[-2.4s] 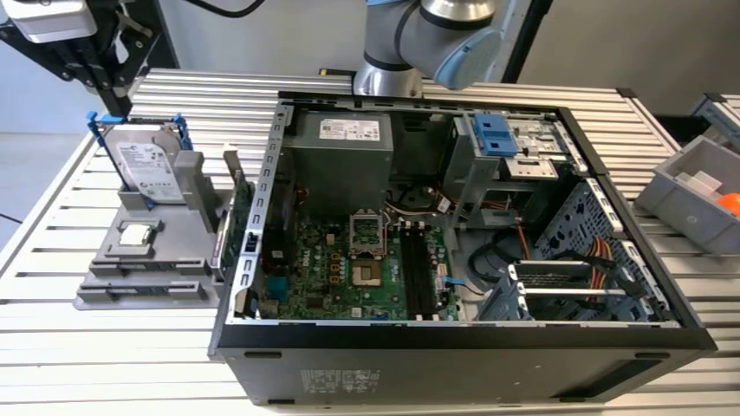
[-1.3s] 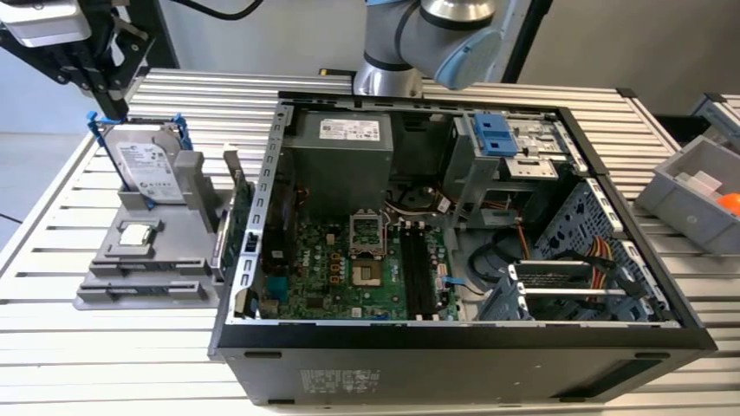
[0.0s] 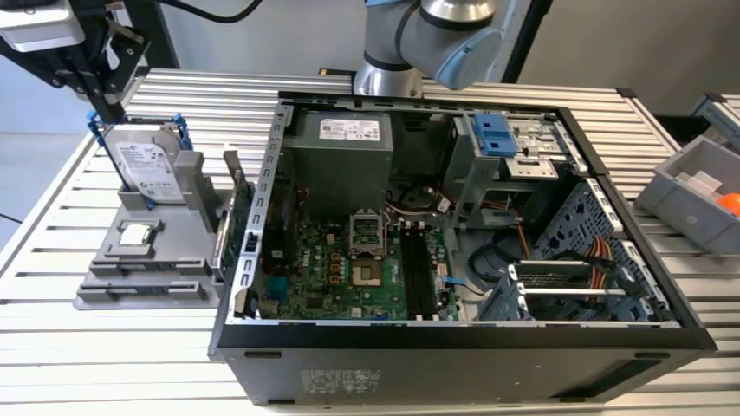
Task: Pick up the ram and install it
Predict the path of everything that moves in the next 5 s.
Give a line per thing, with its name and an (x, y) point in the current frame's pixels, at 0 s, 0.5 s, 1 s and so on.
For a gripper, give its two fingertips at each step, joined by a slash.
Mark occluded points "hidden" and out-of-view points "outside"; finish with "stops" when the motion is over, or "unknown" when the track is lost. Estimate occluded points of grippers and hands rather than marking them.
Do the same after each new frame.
gripper: (114, 117)/(114, 117) (111, 121)/(111, 121) (109, 125)/(109, 125) (106, 129)/(106, 129) (104, 132)/(104, 132) (102, 136)/(102, 136) (98, 141)/(98, 141) (94, 147)/(94, 147) (90, 154)/(90, 154) (86, 160)/(86, 160) (81, 166)/(81, 166)

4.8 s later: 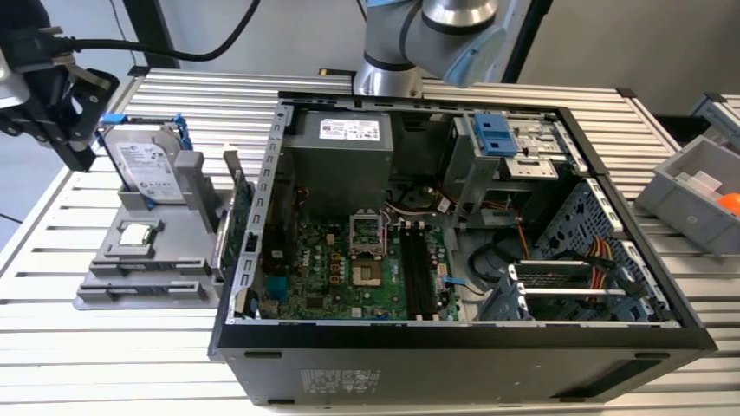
gripper: (83, 164)/(83, 164) (79, 170)/(79, 170) (76, 175)/(76, 175) stops

